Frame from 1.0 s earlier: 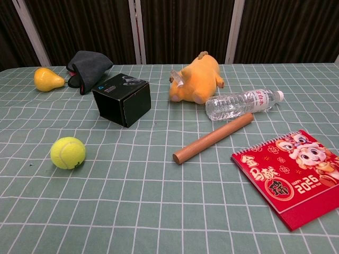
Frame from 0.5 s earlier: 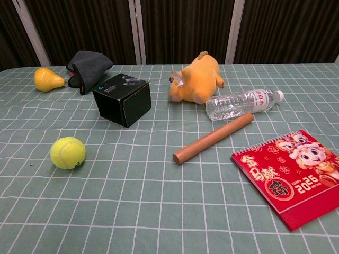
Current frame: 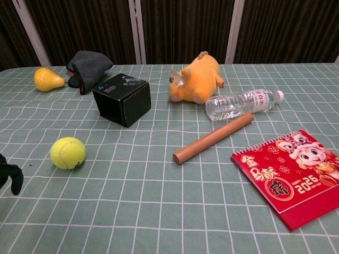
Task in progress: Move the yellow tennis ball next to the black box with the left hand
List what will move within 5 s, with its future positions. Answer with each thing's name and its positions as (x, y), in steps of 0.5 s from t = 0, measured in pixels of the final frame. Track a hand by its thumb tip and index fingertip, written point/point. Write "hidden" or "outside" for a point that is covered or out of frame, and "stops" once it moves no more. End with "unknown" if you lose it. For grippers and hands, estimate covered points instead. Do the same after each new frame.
yellow tennis ball: (68, 153) (68, 153) (69, 152) (72, 148) (79, 135) (84, 129) (89, 123) (99, 118) (113, 107) (120, 104) (123, 102)
left robot hand: (0, 218)/(15, 194) (20, 208)/(33, 199) (39, 192)/(49, 187) (50, 177)/(59, 174) (61, 167)/(70, 163) (68, 158)/(76, 154) (74, 150)/(81, 147) (85, 139)/(91, 137) (97, 133)/(106, 129) (99, 142)/(116, 120) (57, 164)/(93, 114)

